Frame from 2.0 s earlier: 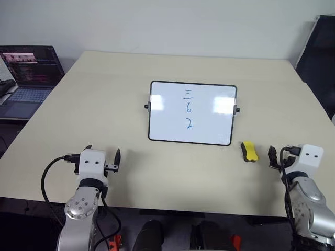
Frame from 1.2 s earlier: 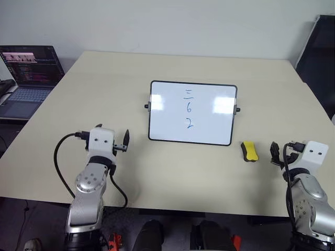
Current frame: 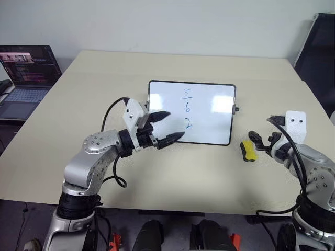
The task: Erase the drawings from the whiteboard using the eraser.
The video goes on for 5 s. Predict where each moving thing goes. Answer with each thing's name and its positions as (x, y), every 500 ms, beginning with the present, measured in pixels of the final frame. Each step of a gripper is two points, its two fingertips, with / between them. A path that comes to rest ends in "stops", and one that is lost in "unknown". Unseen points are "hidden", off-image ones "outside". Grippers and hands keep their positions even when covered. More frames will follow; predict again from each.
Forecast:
yellow and black eraser: (249, 152) (249, 152) (249, 152) (249, 152) (249, 152) (249, 152) (244, 127) (225, 100) (198, 90) (191, 89) (186, 94)
left gripper: (171, 113)/(185, 132) (186, 137)/(190, 162) (188, 146)/(189, 172) (185, 140)/(188, 165) (186, 136)/(190, 162) (186, 135)/(191, 161) (175, 119)/(188, 138) (161, 116)/(179, 129) (157, 115)/(176, 127) (153, 111)/(173, 122) (149, 109)/(171, 118)
right gripper: (250, 133)/(275, 135) (244, 138)/(268, 139) (240, 145)/(262, 144) (238, 146)/(260, 144) (240, 145)/(259, 143) (241, 145)/(255, 143) (237, 122)/(250, 119) (217, 99)/(229, 93) (192, 93)/(203, 85) (185, 92)/(196, 85) (181, 96)/(192, 89)

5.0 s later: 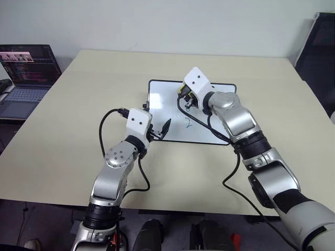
yellow and black eraser: (186, 94) (193, 94) (203, 99) (194, 99) (184, 97) (185, 96) (196, 93) (200, 95) (200, 94) (193, 95) (187, 95)
right gripper: (181, 96)/(192, 89) (188, 97)/(198, 89) (198, 102)/(208, 94) (189, 102)/(199, 94) (179, 100)/(189, 92) (180, 99)/(189, 92) (191, 96)/(200, 88) (195, 98)/(205, 90) (194, 97)/(204, 90) (188, 98)/(198, 90) (182, 98)/(192, 90)

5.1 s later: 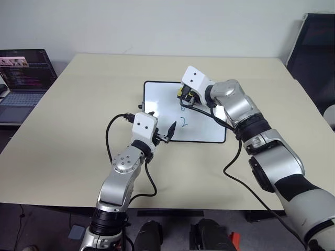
yellow and black eraser: (186, 95) (181, 93) (186, 93) (193, 93) (199, 93) (203, 94) (203, 97) (194, 97) (191, 96) stops
right gripper: (181, 98)/(191, 90) (176, 96)/(186, 88) (182, 96)/(191, 88) (189, 96)/(198, 88) (195, 96)/(204, 88) (199, 98)/(208, 89) (197, 100)/(207, 91) (188, 100)/(198, 92) (186, 99)/(195, 90) stops

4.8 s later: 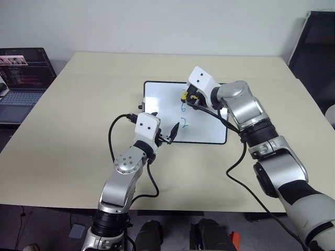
yellow and black eraser: (191, 99) (191, 98) (190, 95) (193, 96) (195, 96) (204, 94) (208, 99) (217, 107) (221, 118) (216, 100) (190, 104)
left gripper: (158, 112)/(180, 122) (157, 113)/(179, 122) (157, 113)/(179, 123) (158, 113)/(179, 123) (158, 114)/(180, 124) (158, 115)/(180, 125) (159, 114)/(181, 124) (158, 116)/(179, 127) (156, 119)/(176, 130) (157, 118)/(177, 130) (159, 116)/(179, 128)
right gripper: (186, 101)/(195, 93) (185, 100)/(195, 92) (185, 97)/(194, 89) (187, 98)/(197, 89) (189, 98)/(199, 89) (198, 96)/(208, 87) (202, 100)/(211, 91) (210, 106)/(221, 100) (214, 115)/(226, 110) (208, 99)/(220, 93) (183, 104)/(195, 97)

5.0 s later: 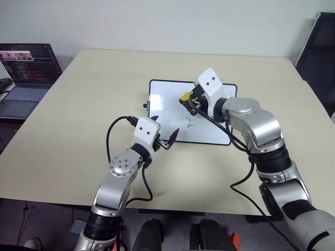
yellow and black eraser: (190, 104) (191, 104) (192, 105) (193, 106) (192, 109) (192, 111) (195, 108) (196, 108) (195, 108) (192, 109) (190, 110)
right gripper: (183, 104)/(195, 97) (185, 105)/(196, 98) (186, 107)/(197, 99) (187, 108)/(197, 100) (187, 111)/(197, 103) (187, 114)/(197, 106) (190, 110)/(200, 103) (191, 111)/(201, 103) (190, 111)/(200, 103) (186, 112)/(196, 104) (185, 113)/(195, 105)

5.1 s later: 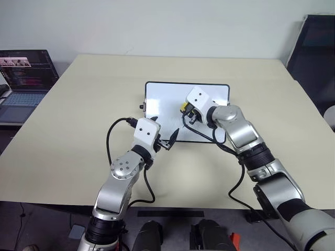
yellow and black eraser: (189, 110) (189, 111) (196, 102) (217, 100) (222, 99) (236, 131) (218, 120) (200, 109) (186, 101) (183, 108) (190, 104)
right gripper: (184, 113)/(194, 105) (184, 113)/(194, 106) (189, 103)/(200, 96) (210, 100)/(221, 93) (215, 97)/(228, 92) (228, 127)/(241, 123) (211, 119)/(223, 114) (194, 111)/(205, 104) (181, 105)/(191, 97) (178, 111)/(188, 104) (185, 107)/(195, 99)

